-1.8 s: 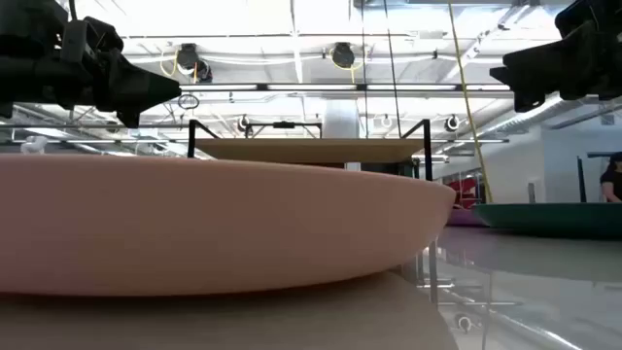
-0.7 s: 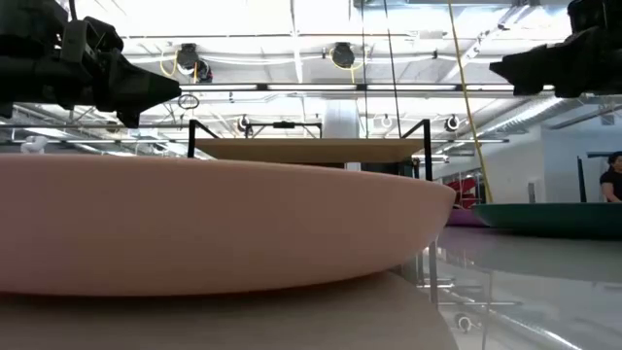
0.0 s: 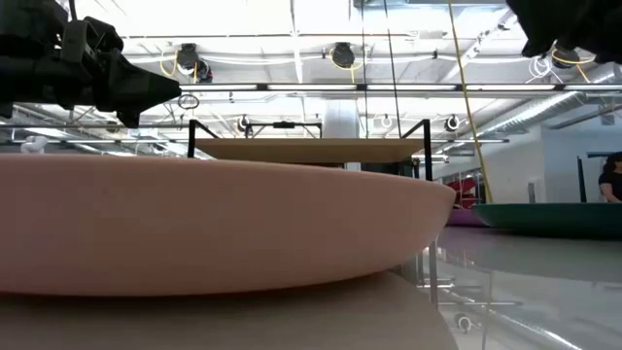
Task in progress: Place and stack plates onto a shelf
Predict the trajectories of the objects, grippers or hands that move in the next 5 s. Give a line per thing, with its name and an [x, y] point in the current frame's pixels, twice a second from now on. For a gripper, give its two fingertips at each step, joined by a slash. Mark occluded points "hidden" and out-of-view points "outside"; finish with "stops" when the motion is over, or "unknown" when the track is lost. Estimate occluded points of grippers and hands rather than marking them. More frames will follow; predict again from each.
beige plate: hidden hidden hidden hidden hidden hidden [324, 85] [341, 82] [351, 116] [357, 129] [361, 131]
robot's right gripper: outside/[503, 1] outside [405, 23]/[404, 21] [352, 112]/[343, 110] [362, 212]/[349, 204] [356, 220]/[354, 218] [335, 69]/[335, 69] [344, 81]/[344, 81] [343, 120]/[343, 120] [350, 130]/[350, 129] [349, 131]/[350, 129]

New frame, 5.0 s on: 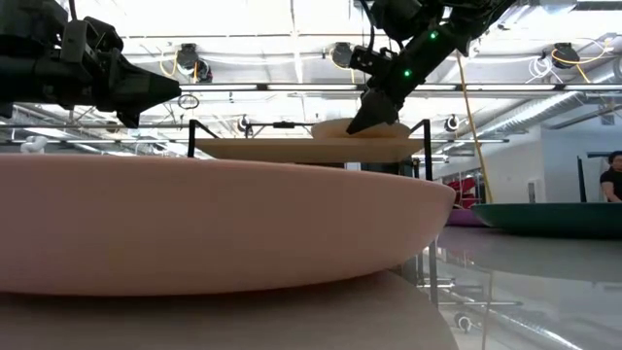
robot's left gripper: [181, 91]/[179, 86] [181, 91]/[179, 86] [181, 91]/[179, 86] [181, 89]/[179, 84] [181, 84]/[179, 78] [181, 101]/[178, 96] [155, 151]/[155, 150] [144, 195]/[145, 198] [137, 209]/[138, 215] [139, 219]/[141, 226] [145, 206]/[146, 207]
robot's right gripper: [349, 131]/[350, 129] [348, 106]/[349, 103] [349, 55]/[348, 56] [353, 29]/[352, 30] [353, 29]/[352, 30] [353, 29]/[352, 31] [356, 36]/[355, 37] [354, 29]/[353, 31] stops

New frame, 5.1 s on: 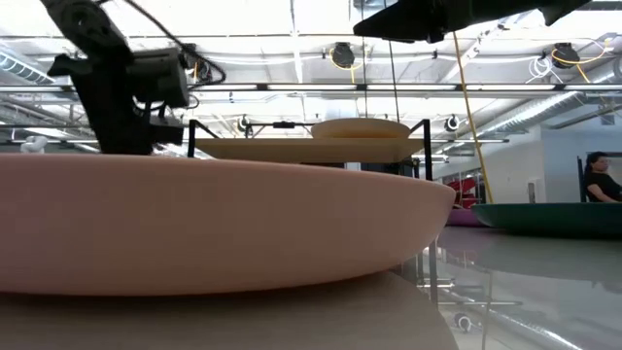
dark gray plate: hidden [150, 114] [258, 98] [329, 94] [341, 107] [353, 120] [358, 126] stops
robot's left gripper: [148, 196]/[148, 196] [186, 105]/[186, 105] [287, 63]/[287, 64] [344, 104]/[344, 104] [349, 103]/[349, 106] [337, 82]/[338, 98] outside [234, 16]/[237, 5] [225, 21]/[229, 9] [209, 14]/[213, 2] [200, 22]/[204, 9]
robot's right gripper: [355, 31]/[354, 33] [355, 31]/[354, 33] outside outside outside outside outside [415, 15]/[416, 20] [404, 63]/[405, 65] [443, 115]/[445, 116] [474, 176]/[477, 175]

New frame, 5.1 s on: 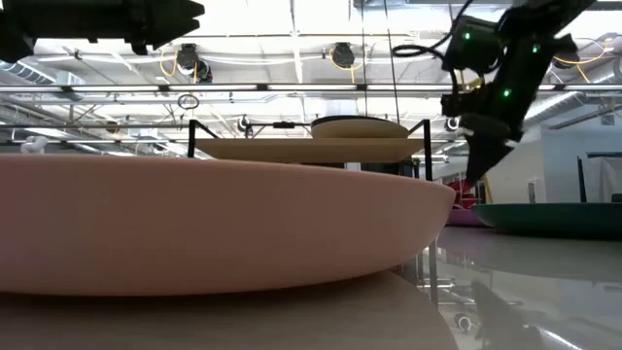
purple plate: [490, 217] [490, 217] [491, 213] [494, 207] [463, 137] [381, 84] [363, 118] stops
robot's left gripper: [200, 22]/[204, 8] [200, 22]/[204, 8] [200, 22]/[204, 8] [200, 22]/[204, 8] [196, 11]/[202, 2] [197, 13]/[202, 2] [198, 17]/[203, 4] [201, 22]/[204, 8] [208, 42]/[195, 28] [156, 167]/[142, 166] [114, 191]/[98, 196]
robot's right gripper: [469, 181]/[472, 180] [466, 198]/[470, 197] [478, 224]/[481, 222] [463, 200]/[463, 200] [436, 113]/[436, 113] [348, 71]/[348, 71] [342, 111]/[343, 111] [342, 89]/[348, 90] [354, 19]/[356, 25] [363, 11]/[362, 19] [362, 13]/[362, 20]

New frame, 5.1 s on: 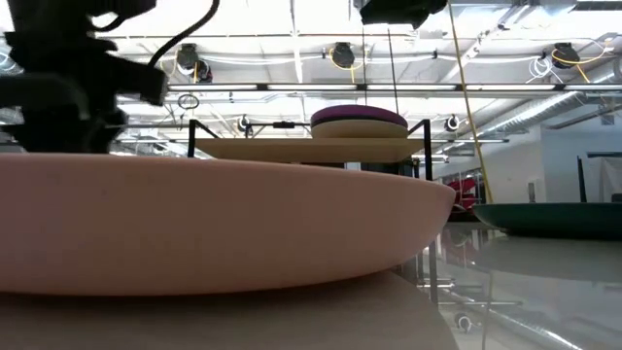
magenta plate: hidden hidden hidden hidden hidden [349, 93] [356, 111] [360, 118] stops
robot's left gripper: [100, 196]/[84, 204] [78, 204]/[64, 216] [65, 205]/[64, 205] [169, 97]/[168, 97] [300, 58]/[299, 58] [335, 97]/[335, 98] [334, 93]/[332, 100] [309, 27]/[312, 38] outside outside [188, 17]/[185, 9]
robot's right gripper: [363, 13]/[362, 21] [367, 33]/[366, 39] [363, 26]/[362, 33] [360, 16]/[360, 23] outside outside outside outside outside/[412, 10] [458, 101]/[455, 104] [493, 157]/[492, 159]

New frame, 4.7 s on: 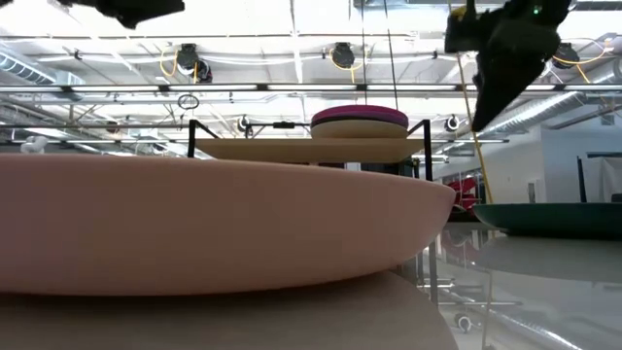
dark green plate: [566, 220] [565, 220] [563, 220] [562, 220] [541, 202] [440, 115] [339, 27] [271, 38] [256, 85] [262, 114] [263, 124]
robot's left gripper: [186, 7]/outside [188, 17]/[185, 9] [188, 17]/[185, 9] [188, 18]/[185, 9] [188, 18]/[185, 9] [185, 13]/[182, 3] [163, 31]/[163, 24] [163, 35]/[164, 29] stops
robot's right gripper: [476, 129]/[474, 131] [508, 188]/[508, 188] [519, 217]/[519, 217] [490, 181]/[491, 187] [500, 215]/[501, 215] [480, 184]/[480, 184] outside outside [248, 74]/[248, 74] [255, 94]/[255, 94] [261, 101]/[262, 102]

